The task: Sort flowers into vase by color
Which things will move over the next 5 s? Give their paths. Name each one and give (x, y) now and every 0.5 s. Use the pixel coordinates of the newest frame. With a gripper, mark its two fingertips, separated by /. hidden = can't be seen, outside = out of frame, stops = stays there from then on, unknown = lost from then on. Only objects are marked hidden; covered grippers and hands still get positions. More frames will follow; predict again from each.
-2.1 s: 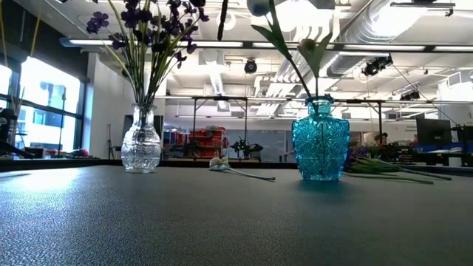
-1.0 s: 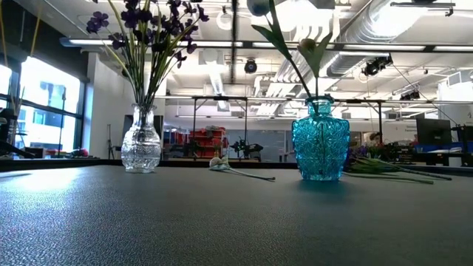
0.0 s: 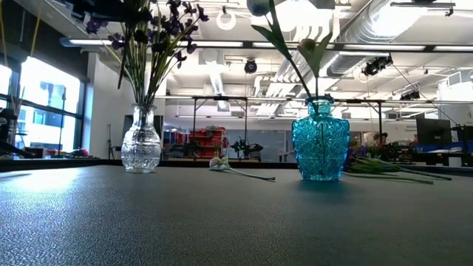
clear glass vase: (141, 142) (141, 142) (141, 142) (141, 142) (141, 142) (141, 142) (141, 142) (141, 142) (141, 141) (143, 144) (148, 151)
magenta flower sprig: (126, 41) (128, 47) (130, 54) (132, 60) (135, 62) (135, 66) (132, 66) (129, 65) (125, 62) (128, 85) (144, 151)
dark purple flower bunch: (148, 59) (149, 59) (149, 59) (150, 59) (151, 59) (152, 59) (152, 59) (151, 59) (151, 57) (190, 83) (285, 151)
left gripper: (137, 18)/(133, 13) (139, 36)/(135, 31) (141, 54)/(136, 49) (142, 67)/(136, 62) (136, 60)/(131, 56) (132, 67)/(134, 58) (118, 54)/(129, 43) (88, 36)/(110, 24) (65, 31)/(100, 16) outside outside
right gripper: outside outside outside outside outside outside outside (394, 49)/(388, 37) (392, 121)/(388, 108) (384, 166)/(379, 157) (374, 171)/(368, 160)

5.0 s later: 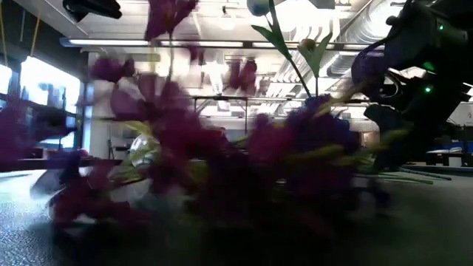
clear glass vase: (148, 151) hidden hidden hidden (144, 155) (138, 156) (132, 155) (126, 154) (123, 153) (122, 148) (118, 135)
magenta flower sprig: (144, 151) (150, 148) (153, 149) (156, 150) (158, 151) (215, 157) (239, 158) (251, 156) (266, 155) (273, 135) (263, 85)
dark purple flower bunch: (285, 151) (318, 151) (306, 154) (283, 158) (260, 162) (258, 166) (267, 163) (278, 158) (282, 151) (269, 119) (249, 56)
left gripper: outside (126, 83)/(140, 25) (133, 104)/(123, 56) (141, 132)/(101, 94) (150, 159)/(78, 133) (154, 175)/(75, 136) (152, 177)/(67, 131) (148, 175)/(55, 126) (149, 172)/(52, 123) (158, 156)/(85, 118) (168, 121)/(155, 106)
right gripper: (374, 171)/(368, 160) (398, 149)/(385, 134) (369, 148)/(356, 134) (327, 153)/(316, 140) (286, 158)/(276, 147) (292, 153)/(266, 130) (332, 158)/(308, 134) (378, 166)/(360, 145) (373, 153)/(353, 132) (325, 126)/(296, 103) outside

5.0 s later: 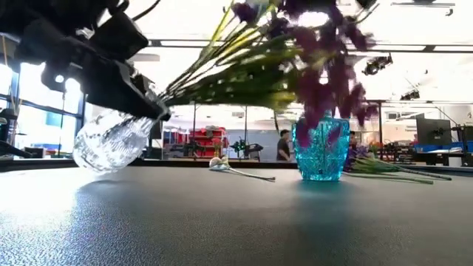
clear glass vase: (118, 134) (147, 82) (141, 82) (143, 103) (147, 126) (151, 142) (151, 144) (151, 143) (148, 143) (143, 143) (139, 143)
magenta flower sprig: (262, 81) (190, 33) (167, 30) (174, 50) (186, 73) (193, 87) (190, 86) (170, 78) (160, 75) (159, 77) (156, 79)
dark purple flower bunch: (248, 52) (185, 27) (168, 28) (174, 44) (182, 63) (188, 75) (185, 73) (162, 67) (151, 65) (149, 65) (147, 65)
left gripper: (169, 118)/(160, 105) (177, 49)/(178, 55) (164, 53)/(159, 52) (166, 78)/(160, 74) (172, 104)/(165, 101) (176, 121)/(169, 117) (175, 123)/(168, 118) (172, 126)/(156, 121) (169, 130)/(146, 125) (165, 133)/(138, 129) (160, 139)/(132, 133)

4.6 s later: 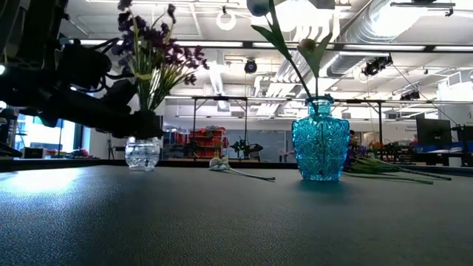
clear glass vase: (143, 143) (139, 143) (135, 143) (135, 143) (134, 143) (135, 143) (150, 143) (165, 143) (172, 144) stops
magenta flower sprig: (159, 78) (155, 79) (152, 80) (152, 78) (152, 78) (155, 77) (171, 78) (187, 79) stops
dark purple flower bunch: (149, 65) (146, 65) (143, 65) (144, 64) (144, 63) (146, 62) (163, 64) (180, 66) stops
left gripper: (164, 134)/(137, 129) (160, 139)/(131, 134) (155, 145)/(126, 139) (155, 147)/(126, 140) (156, 147)/(125, 141) (158, 149)/(127, 143) (171, 150)/(142, 144) (185, 151)/(156, 144) (191, 152)/(162, 146) (192, 154)/(163, 148) (190, 159)/(158, 151)

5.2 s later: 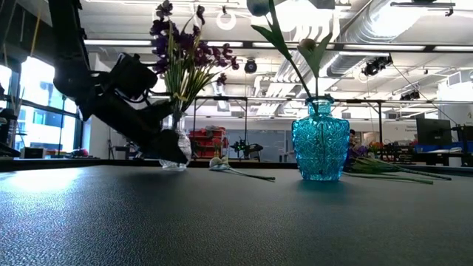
clear glass vase: (174, 144) (174, 144) (174, 144) (174, 144) (174, 144) (163, 143) (156, 141) (165, 136) (171, 139) (170, 144) (171, 144)
magenta flower sprig: (191, 78) (190, 78) (190, 78) (190, 78) (190, 78) (187, 82) (176, 80) (181, 75) (186, 77) stops
dark purple flower bunch: (182, 65) (180, 65) (180, 65) (180, 65) (180, 65) (180, 68) (169, 69) (172, 64) (177, 67) (175, 71) (174, 72)
left gripper: (188, 162)/(152, 153) (162, 157)/(133, 148) (183, 129)/(153, 124) (189, 126)/(164, 122) (187, 126)/(172, 123) (178, 123)/(166, 121) (170, 119)/(157, 117) (177, 112)/(165, 111) (184, 118)/(171, 117) (182, 130)/(162, 128) (175, 134)/(148, 132)

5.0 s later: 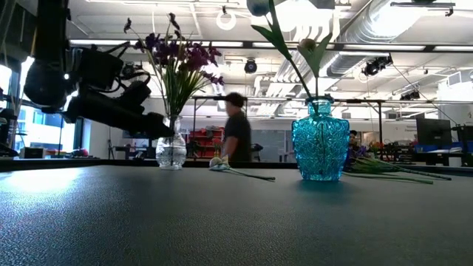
blue glass vase: (321, 141) (321, 141) (321, 141) (321, 141) (317, 142) (313, 141) (320, 133) (295, 126) (277, 146) stops
light blue tulip: (290, 63) (290, 63) (290, 63) (290, 63) (286, 69) (282, 66) (293, 60) (298, 66) (277, 100) stops
pink tulip: (316, 89) (316, 89) (316, 89) (316, 89) (313, 90) (304, 91) (300, 83) (298, 81) (276, 109) stops
left gripper: (175, 134)/(148, 132) (160, 102)/(135, 105) (164, 58)/(140, 66) (181, 50)/(161, 61) (188, 46)/(169, 56) (189, 44)/(170, 55) (188, 45)/(169, 55) (188, 45)/(169, 55) (190, 48)/(171, 58) stops
right gripper: outside outside (403, 67)/(409, 69) (337, 105)/(343, 108) (305, 109)/(316, 111) (299, 107)/(311, 108) (307, 99)/(319, 101) (290, 98)/(302, 102) (268, 121)/(281, 123) (276, 118)/(291, 119) (284, 114)/(301, 116)

